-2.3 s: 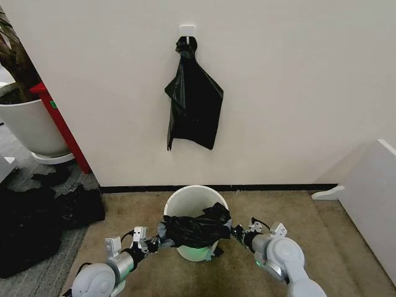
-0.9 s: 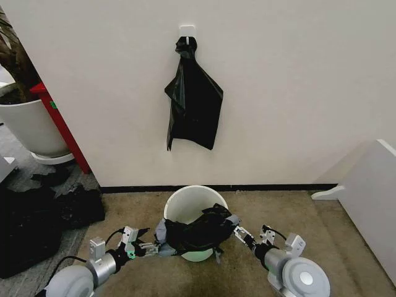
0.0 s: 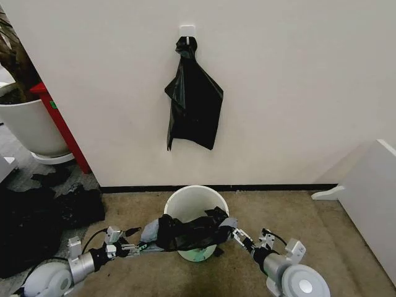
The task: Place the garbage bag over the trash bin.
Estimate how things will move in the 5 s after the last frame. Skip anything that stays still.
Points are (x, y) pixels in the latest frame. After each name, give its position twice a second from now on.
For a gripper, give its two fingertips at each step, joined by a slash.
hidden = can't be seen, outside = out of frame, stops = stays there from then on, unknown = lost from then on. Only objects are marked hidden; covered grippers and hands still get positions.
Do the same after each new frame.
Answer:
black garbage bag with gray tape: (189, 233) (189, 236) (190, 236) (190, 236) (190, 236) (190, 236) (190, 236) (190, 235) (187, 229) (185, 220) (191, 213)
white trash bin: (196, 222) (196, 222) (196, 222) (196, 222) (196, 222) (196, 222) (196, 222) (196, 221) (195, 217) (196, 213) (204, 215)
robot's left gripper: (139, 229)/(151, 239) (138, 242)/(145, 257) (141, 230)/(147, 246) (125, 180)/(143, 187) (114, 169)/(140, 174) (106, 170)/(134, 174) (104, 166)/(132, 170) (102, 164)/(131, 167) (104, 164)/(132, 167) (105, 164)/(133, 167) (109, 164)/(136, 167)
robot's right gripper: (244, 245)/(230, 228) (243, 241)/(229, 225) (247, 244)/(231, 230) (264, 218)/(247, 210) (262, 175)/(242, 179) (222, 165)/(205, 172) (210, 181)/(195, 188) (210, 189)/(197, 193) (207, 193)/(203, 195) (213, 190)/(213, 190) (229, 204)/(229, 204)

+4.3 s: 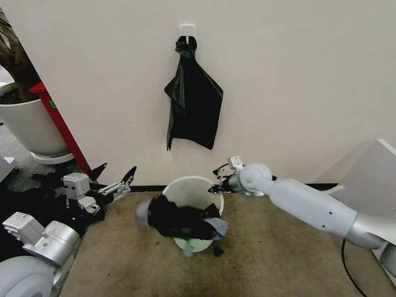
black garbage bag with gray tape: (182, 222) (188, 216) (194, 213) (194, 222) (192, 223) (192, 229) stops
white trash bin: (192, 212) (201, 214) (209, 217) (210, 225) stops
robot's left gripper: (105, 165)/(132, 168) (107, 164)/(134, 166) (108, 165)/(136, 167) (109, 171)/(136, 172) (107, 176)/(135, 177) (108, 172)/(136, 174) (109, 184)/(136, 185) (127, 213)/(152, 214) (140, 205)/(164, 205) (156, 210)/(179, 211) (163, 216)/(185, 216)
robot's right gripper: (208, 190)/(208, 190) (224, 200)/(223, 200) (237, 207)/(237, 207) (238, 222)/(238, 222) (235, 221)/(235, 221) (245, 221)/(233, 215) (258, 205)/(236, 196) (267, 192)/(243, 185) (266, 198)/(243, 189) (266, 202)/(244, 193) (266, 207)/(243, 198)

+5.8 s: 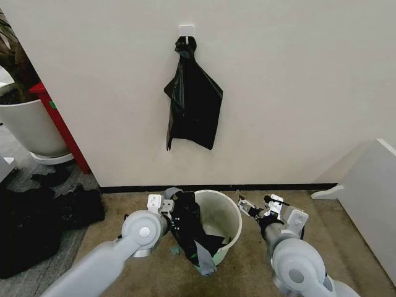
black garbage bag with gray tape: (192, 230) (189, 231) (184, 234) (185, 210) (185, 186) (188, 184) (188, 185) (187, 185) (190, 185) (194, 186) (198, 186)
white trash bin: (208, 227) (205, 228) (202, 233) (206, 209) (211, 185) (213, 184) (212, 186) (212, 186) (209, 189) (207, 193) (204, 194)
robot's left gripper: (170, 220)/(185, 221) (174, 222)/(177, 222) (170, 220)/(172, 220) (174, 184)/(175, 183) (176, 165)/(177, 165) (178, 165)/(179, 165) (178, 167)/(180, 167) (178, 166)/(179, 166) (177, 164)/(179, 164) (174, 174)/(175, 174) (170, 179)/(172, 179)
robot's right gripper: (264, 206)/(242, 196) (264, 207)/(242, 198) (270, 203)/(247, 193) (254, 176)/(230, 171) (221, 179)/(199, 180) (202, 176)/(182, 176) (188, 174)/(170, 173) (183, 177)/(177, 177) (195, 174)/(195, 174) (220, 168)/(220, 168) (238, 168)/(238, 168)

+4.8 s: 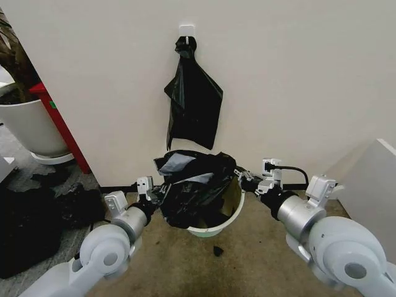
black garbage bag with gray tape: (196, 186) (200, 187) (202, 185) (199, 182) (198, 181) (200, 186) (201, 190) (202, 192) (204, 192) stops
white trash bin: (205, 195) (204, 194) (204, 193) (199, 191) (198, 189) (201, 190) (202, 193) (205, 194) (208, 193) (210, 191) (210, 195)
robot's left gripper: (172, 180)/(173, 180) (169, 180)/(170, 180) (171, 179)/(172, 179) (167, 177)/(168, 177) (165, 175)/(166, 175) (169, 175)/(170, 174) (170, 175)/(171, 175) (172, 175)/(174, 175) (175, 174)/(176, 174) (176, 171)/(177, 171) (179, 175)/(180, 175)
robot's right gripper: (230, 165)/(230, 165) (250, 165)/(250, 165) (253, 166)/(252, 166) (265, 156)/(252, 156) (281, 156)/(256, 152) (287, 153)/(264, 149) (250, 134)/(226, 148) (225, 155)/(210, 174) (229, 155)/(215, 176) (226, 160)/(215, 183) (223, 145)/(210, 167)

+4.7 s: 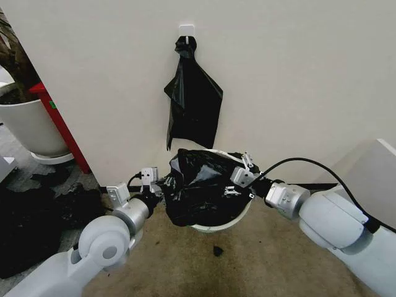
black garbage bag with gray tape: (205, 189) (207, 195) (207, 197) (209, 199) (213, 202) (215, 206) (214, 206) (213, 205) (212, 202) (208, 196) (205, 191)
white trash bin: (210, 191) (211, 197) (209, 203) (212, 210) (219, 219) (223, 222) (222, 219) (221, 216) (219, 211) (215, 204) (211, 197)
robot's left gripper: (178, 172)/(179, 172) (179, 178)/(180, 177) (180, 179)/(181, 179) (183, 184)/(184, 185) (189, 183)/(191, 184) (195, 185)/(196, 186) (195, 185)/(196, 186) (194, 183)/(195, 183) (185, 183)/(186, 183) (179, 176)/(180, 177) (180, 170)/(181, 171)
robot's right gripper: (228, 155)/(217, 177) (221, 136)/(205, 158) (214, 141)/(207, 150) (214, 147)/(214, 147) (229, 159)/(228, 159) (237, 169)/(237, 169) (243, 174)/(243, 174) (252, 178)/(251, 178) (265, 157)/(259, 157) (256, 160)/(234, 155) (248, 172)/(228, 164)

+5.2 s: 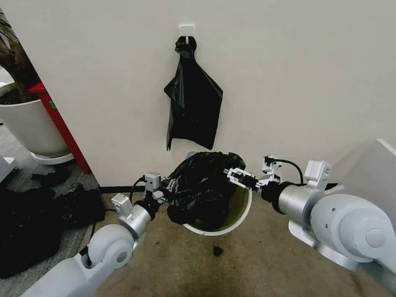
black garbage bag with gray tape: (204, 189) (204, 188) (204, 186) (203, 184) (202, 181) (202, 178) (204, 179) (205, 174) (205, 171) (204, 175) (203, 178)
white trash bin: (209, 194) (210, 193) (209, 192) (206, 188) (204, 184) (205, 182) (207, 184) (208, 183) (207, 181) (206, 178) (205, 176)
robot's left gripper: (181, 170)/(182, 170) (182, 168)/(183, 168) (181, 169)/(182, 169) (177, 165)/(178, 165) (173, 164)/(174, 164) (174, 161)/(175, 161) (179, 158)/(180, 159) (182, 152)/(183, 153) (181, 149)/(182, 150) (180, 150)/(181, 151) (177, 152)/(178, 152)
robot's right gripper: (242, 177)/(223, 169) (237, 183)/(222, 177) (231, 182)/(229, 181) (238, 187)/(238, 187) (251, 185)/(251, 185) (231, 175)/(223, 174) (219, 174)/(199, 188) (210, 181)/(191, 196) (208, 186)/(188, 195) (205, 193)/(195, 198) (205, 212)/(205, 212)

